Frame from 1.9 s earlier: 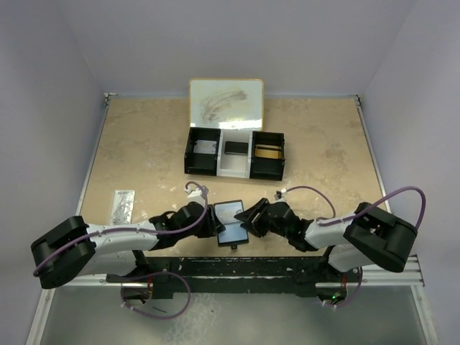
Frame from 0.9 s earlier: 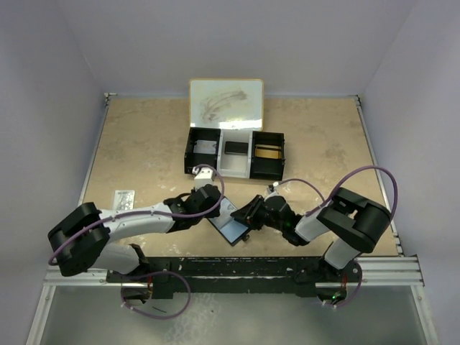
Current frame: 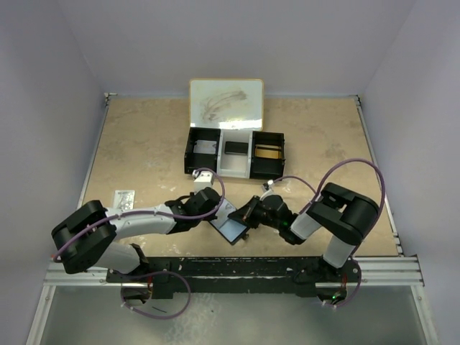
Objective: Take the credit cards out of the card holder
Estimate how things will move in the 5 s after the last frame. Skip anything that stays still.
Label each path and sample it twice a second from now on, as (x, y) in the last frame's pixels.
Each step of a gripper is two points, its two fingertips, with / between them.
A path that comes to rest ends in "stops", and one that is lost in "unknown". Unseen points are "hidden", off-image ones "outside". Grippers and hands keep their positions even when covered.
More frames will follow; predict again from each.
silver credit card: (223, 212) (224, 215) (227, 220) (229, 222) (228, 222) (228, 222) (229, 223) (229, 223) (230, 224) (231, 224) (236, 224)
robot's left gripper: (212, 209)/(215, 210) (210, 210)/(213, 211) (209, 211)/(212, 211) (218, 211)/(223, 212) (222, 214)/(224, 214) (221, 213)/(223, 213) (220, 212)/(223, 213) (221, 213)/(223, 213) (219, 214)/(221, 214) stops
robot's right gripper: (229, 216)/(229, 216) (230, 220)/(230, 220) (233, 224)/(233, 224) (235, 225)/(235, 225) (234, 224)/(235, 225) (233, 222)/(233, 222) (237, 227)/(237, 227) (235, 222)/(236, 224) (230, 220)/(232, 222) (233, 223)/(233, 223) (239, 224)/(239, 224)

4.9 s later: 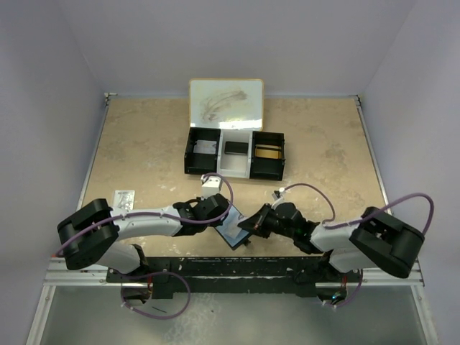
silver credit card: (235, 226) (247, 209) (236, 186) (224, 163) hidden hidden hidden hidden hidden hidden hidden
robot's left gripper: (216, 215)/(218, 215) (208, 208)/(214, 208) (173, 189)/(196, 187) (123, 178)/(149, 169) (110, 178)/(135, 165) (98, 181)/(123, 164) (96, 182)/(120, 164) (96, 182)/(120, 164) (99, 181)/(123, 164) stops
robot's right gripper: (238, 225)/(238, 225) (249, 209)/(249, 209) (248, 190)/(248, 190) (228, 166)/(228, 166) (203, 150)/(203, 150) (206, 143)/(206, 143) (208, 140)/(208, 140) (208, 139)/(208, 139) (209, 142)/(209, 141) (207, 147)/(210, 140) (200, 142)/(200, 142)

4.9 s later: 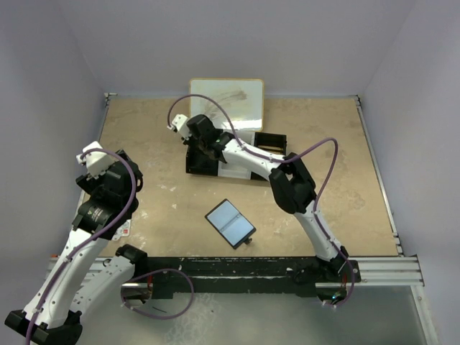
robot's right gripper: (200, 143)/(202, 141) (202, 148)/(202, 148) (200, 160)/(200, 160) (207, 152)/(207, 152) (209, 150)/(209, 150) (203, 137)/(208, 134) (225, 169)/(234, 168) (220, 199)/(232, 198) (216, 211)/(233, 211) stops

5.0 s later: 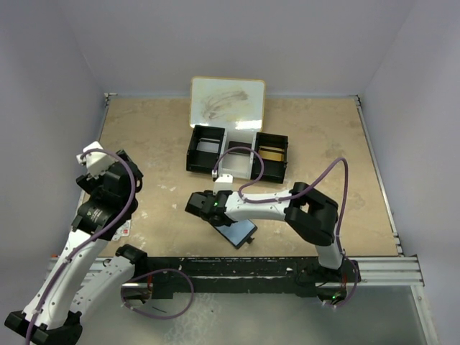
robot's left gripper: (101, 181)/(126, 165) (101, 181)/(126, 165) (104, 181)/(129, 166) (105, 181)/(130, 165) (132, 177)/(156, 167) (184, 209)/(202, 205) (184, 211)/(201, 206) (185, 210)/(202, 205) (195, 215)/(210, 212) (211, 224)/(224, 223) (219, 229)/(232, 230)
robot's right gripper: (214, 213)/(231, 213) (222, 220)/(226, 219) (220, 223)/(237, 221) (220, 225)/(239, 224) (220, 223)/(234, 223) (216, 222)/(234, 221) (219, 217)/(237, 216) (222, 219)/(236, 219) (226, 221)/(234, 221) stops

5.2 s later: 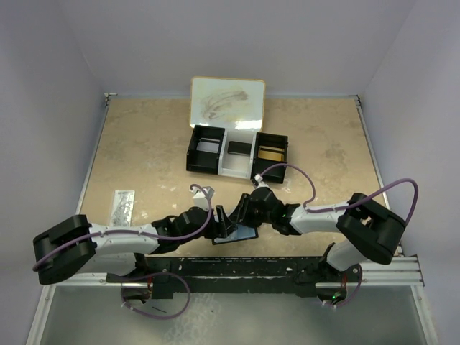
robot's left gripper: (224, 226)/(237, 227) (230, 230)/(241, 230) (239, 226)/(250, 227) (243, 228)/(255, 230) (189, 211)/(206, 206) (167, 209)/(184, 201) (165, 209)/(182, 201) (172, 208)/(189, 201) (192, 216)/(207, 213) (216, 226)/(223, 225) (213, 228)/(221, 228)
robot's right gripper: (227, 220)/(233, 221) (226, 219)/(232, 221) (231, 214)/(244, 218) (250, 206)/(263, 210) (226, 214)/(240, 213) (216, 223)/(233, 219) (215, 226)/(230, 222) (216, 228)/(230, 225) (218, 226)/(230, 225) stops

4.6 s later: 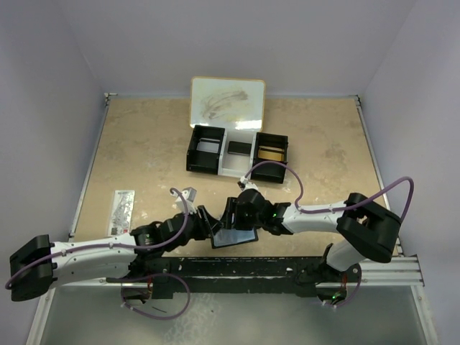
black card holder: (234, 231) (234, 231) (235, 230) (236, 229) (239, 228) (244, 228) stops
robot's left gripper: (217, 226)/(224, 226) (214, 231)/(221, 231) (219, 238)/(227, 238) (226, 234)/(231, 234) (237, 231)/(243, 231) (246, 229)/(257, 232) (220, 216)/(235, 217) (207, 219)/(225, 217) (216, 217)/(230, 215) (219, 215)/(231, 212) (230, 222)/(240, 221)
robot's right gripper: (219, 224)/(230, 225) (219, 224)/(230, 225) (218, 224)/(230, 225) (219, 223)/(232, 224) (235, 214)/(253, 218) (248, 207)/(265, 213) (240, 216)/(250, 218) (231, 222)/(242, 223) (237, 223)/(247, 224) (236, 226)/(243, 227) (242, 228)/(247, 229)

